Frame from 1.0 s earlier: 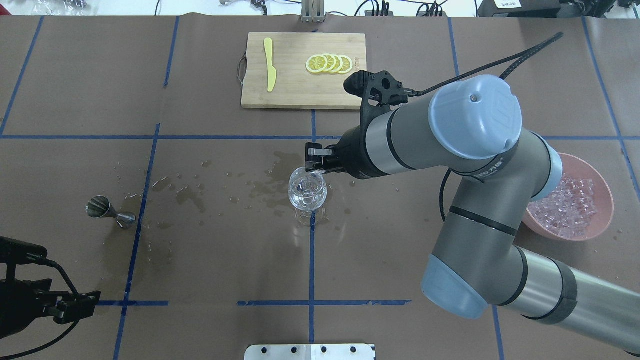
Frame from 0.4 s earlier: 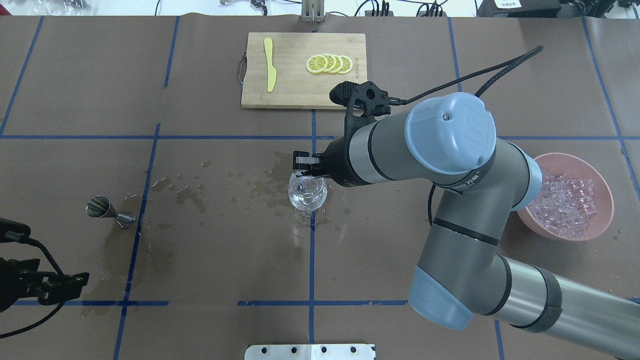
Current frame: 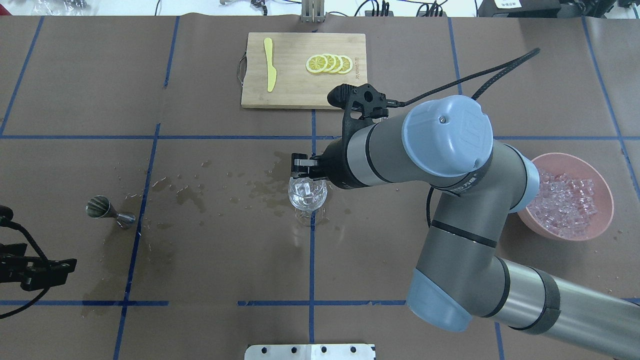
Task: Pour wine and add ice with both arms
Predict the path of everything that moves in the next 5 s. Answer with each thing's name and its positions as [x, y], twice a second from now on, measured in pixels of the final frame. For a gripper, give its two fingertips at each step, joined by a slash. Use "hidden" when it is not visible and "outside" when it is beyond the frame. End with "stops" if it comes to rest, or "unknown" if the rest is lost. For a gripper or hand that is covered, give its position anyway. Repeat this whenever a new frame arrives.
robot's left gripper: [27, 250]/[73, 264] [13, 234]/[60, 250] outside/[26, 214] outside outside outside outside outside outside stops
robot's right gripper: [298, 172]/[313, 173] [291, 172]/[325, 175] [297, 169]/[344, 174] [353, 136]/[401, 144] [421, 122]/[470, 122] [499, 116]/[545, 106] [594, 108]/[639, 94] outside outside outside outside

